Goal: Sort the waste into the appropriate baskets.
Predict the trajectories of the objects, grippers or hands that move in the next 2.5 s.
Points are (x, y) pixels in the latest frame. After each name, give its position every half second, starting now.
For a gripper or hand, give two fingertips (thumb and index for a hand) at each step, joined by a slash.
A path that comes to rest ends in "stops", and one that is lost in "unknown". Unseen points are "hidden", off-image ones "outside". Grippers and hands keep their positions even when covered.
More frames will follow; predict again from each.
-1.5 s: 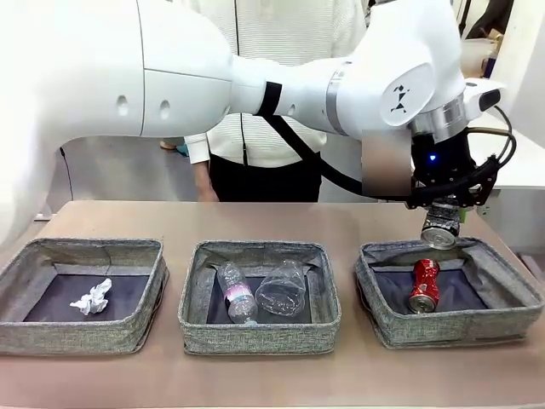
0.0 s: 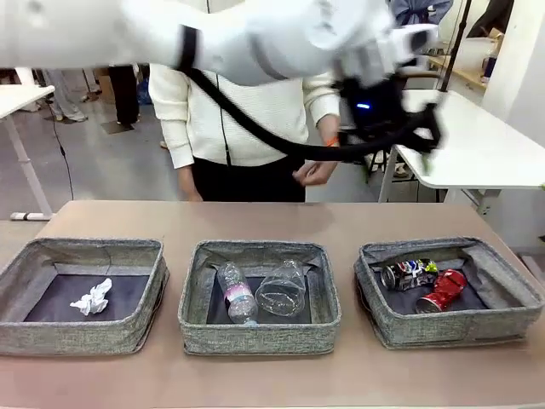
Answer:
hand on the left: (204, 210)/(197, 222) (198, 209)/(192, 222) (192, 208)/(186, 221) (202, 208)/(196, 221) (212, 209)/(205, 221) (220, 209)/(213, 222)
hand on the right: (294, 174)/(301, 183) (293, 193)/(300, 204) (291, 211)/(298, 225) (298, 212)/(305, 226) (305, 213)/(311, 226) (310, 213)/(317, 227)
robot's left gripper: (440, 175)/(386, 179) (242, 137)/(203, 162) (107, 145)/(96, 190) (52, 152)/(67, 203) (60, 144)/(73, 195) (60, 144)/(72, 195)
robot's right gripper: outside (475, 222)/(472, 171) (407, 201)/(403, 147) (433, 191)/(432, 138) (422, 194)/(420, 141) (423, 194)/(420, 140)

